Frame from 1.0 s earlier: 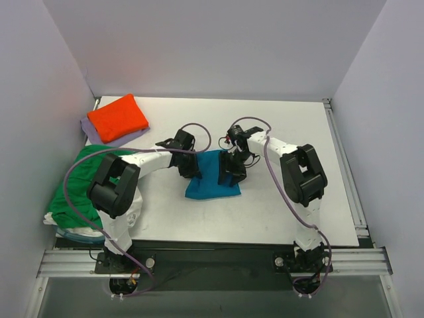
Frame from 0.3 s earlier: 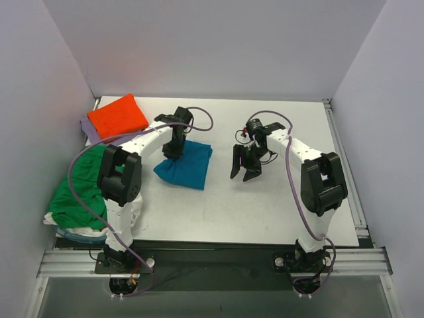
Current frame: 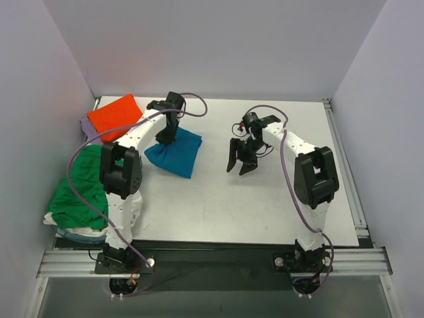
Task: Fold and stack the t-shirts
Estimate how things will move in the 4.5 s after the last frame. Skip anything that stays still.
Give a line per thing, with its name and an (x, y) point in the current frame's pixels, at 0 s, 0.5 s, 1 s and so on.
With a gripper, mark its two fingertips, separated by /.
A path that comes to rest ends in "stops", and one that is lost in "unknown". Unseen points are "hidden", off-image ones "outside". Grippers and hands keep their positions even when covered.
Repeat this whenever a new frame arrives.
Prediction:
folded blue t-shirt: (175, 152) (169, 133) (166, 121) (141, 113) (127, 104) (121, 105) (118, 111) (116, 117) stops
robot's left gripper: (162, 144)/(165, 144) (157, 125)/(160, 126) (154, 114)/(157, 114) (132, 107)/(135, 107) (116, 100)/(119, 99) (108, 103)/(111, 102) (95, 115)/(107, 111) (97, 130)/(115, 123) (147, 128)/(168, 125) (178, 142)/(199, 143)
robot's right gripper: (229, 171)/(238, 174) (228, 163)/(238, 167) (234, 166)/(244, 168) (235, 166)/(245, 169) (235, 166)/(245, 169) (235, 166)/(245, 169) (234, 166)/(245, 169) (236, 165)/(247, 168) (248, 153)/(260, 156) (258, 151)/(269, 153)

